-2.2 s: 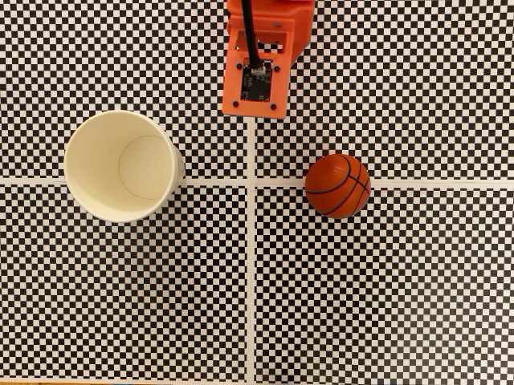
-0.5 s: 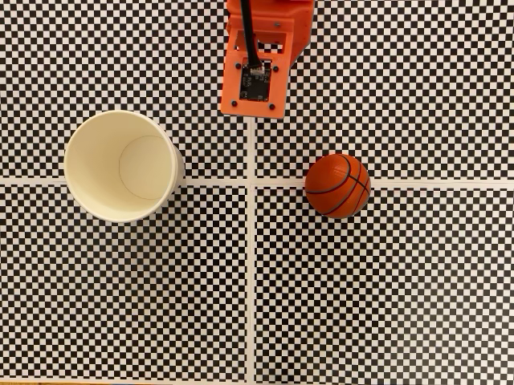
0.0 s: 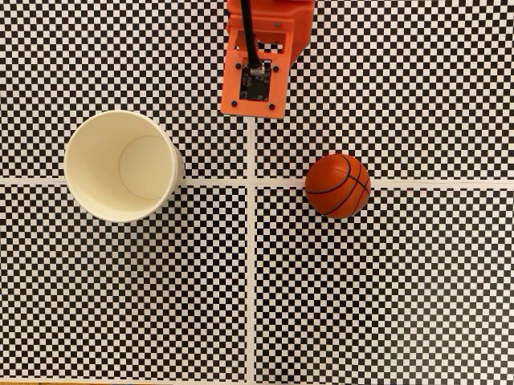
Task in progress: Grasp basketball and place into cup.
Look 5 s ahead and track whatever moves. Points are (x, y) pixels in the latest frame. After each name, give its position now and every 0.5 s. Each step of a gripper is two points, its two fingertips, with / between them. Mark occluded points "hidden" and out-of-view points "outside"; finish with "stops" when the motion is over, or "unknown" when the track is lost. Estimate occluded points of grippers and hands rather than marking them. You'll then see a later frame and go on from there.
orange robot gripper: (261, 85)/(275, 87) (259, 83)/(273, 85) (269, 95)/(293, 96) (291, 122)/(321, 120) (312, 149)/(349, 144) (325, 165)/(370, 159) (326, 165)/(382, 158) (323, 168)/(391, 159) (307, 179)/(391, 165) (292, 190)/(391, 172) (278, 197)/(386, 176)

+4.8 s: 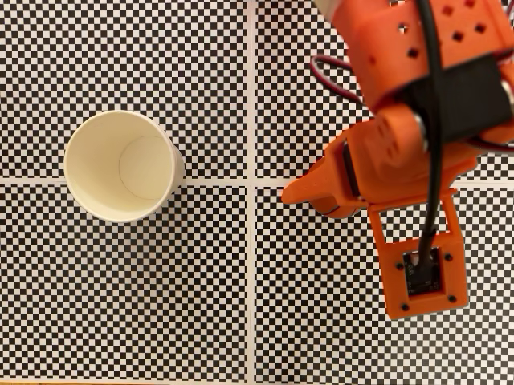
small orange basketball: (338, 185) (338, 185) (338, 185) (338, 185) (338, 185) (338, 185) (337, 184) (339, 183) (344, 188) (347, 192) (343, 195)
orange robot gripper: (283, 197)/(391, 176) (271, 197)/(379, 176) (275, 198)/(380, 176) (275, 197)/(379, 176) (275, 195)/(376, 176) (283, 189)/(372, 175) (291, 183)/(369, 174) (300, 178)/(367, 173) (305, 184)/(372, 178) (304, 189)/(379, 181) (293, 191)/(382, 185)

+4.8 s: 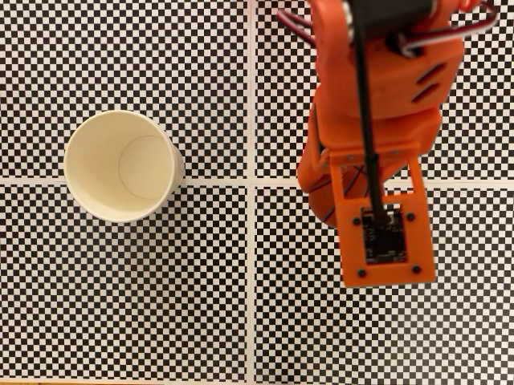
small orange basketball: (348, 188) (337, 205) (271, 202) (194, 201) (121, 181) (95, 168) (83, 164) (94, 167) (101, 167) (92, 168) (80, 165)
orange robot gripper: (300, 185)/(385, 176) (282, 201)/(379, 199) (220, 184)/(318, 209) (148, 170)/(237, 215) (84, 144)/(161, 204) (63, 132)/(132, 194) (54, 128)/(117, 190) (64, 132)/(129, 193) (71, 132)/(137, 194) (62, 132)/(126, 194) (52, 128)/(114, 191)

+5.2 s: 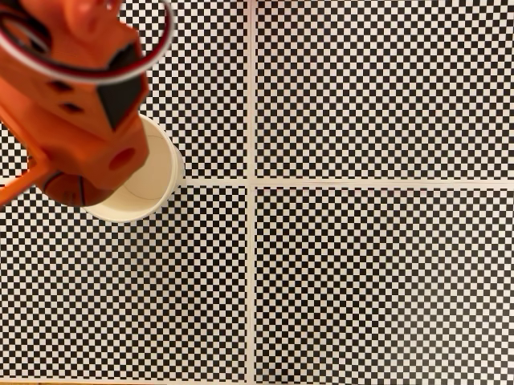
small orange basketball: (77, 163) (83, 165) (83, 164) (80, 160) (125, 160) (137, 160) stops
orange robot gripper: (50, 126)/(111, 189) (54, 128)/(118, 192) (51, 124)/(121, 192) (44, 116)/(120, 192) (39, 109)/(121, 192) (57, 116)/(149, 197) (110, 112)/(213, 170) (189, 76)/(297, 96) (215, 28)/(316, 34) (213, 30)/(298, 37) (215, 59)/(288, 67)

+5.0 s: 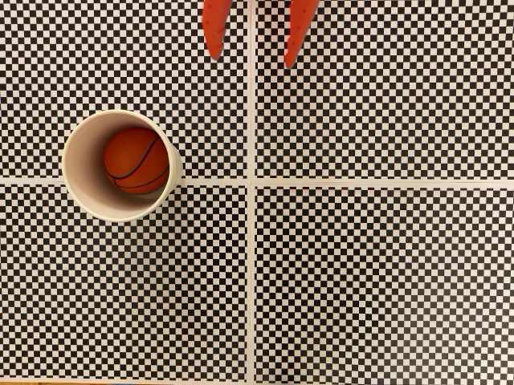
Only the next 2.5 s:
orange robot gripper: (215, 59)/(288, 67) (221, 105)/(281, 115) (236, 115)/(283, 122) (249, 116)/(286, 121) (257, 108)/(280, 112) (261, 93)/(277, 96)

